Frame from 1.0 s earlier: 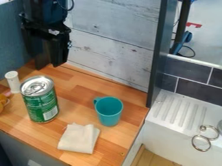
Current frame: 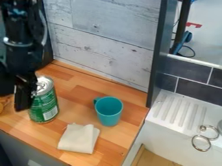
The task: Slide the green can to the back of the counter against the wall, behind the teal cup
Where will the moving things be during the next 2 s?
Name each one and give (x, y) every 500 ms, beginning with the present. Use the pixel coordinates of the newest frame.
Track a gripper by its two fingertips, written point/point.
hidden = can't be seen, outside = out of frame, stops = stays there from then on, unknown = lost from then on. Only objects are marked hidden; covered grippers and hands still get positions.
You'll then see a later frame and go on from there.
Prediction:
green can: (40, 99) (43, 97) (58, 82) (67, 75) (68, 73)
black robot gripper: (4, 95)/(22, 110) (14, 107)/(29, 120) (34, 93)/(50, 103) (42, 79)/(59, 86) (28, 73)/(48, 81)

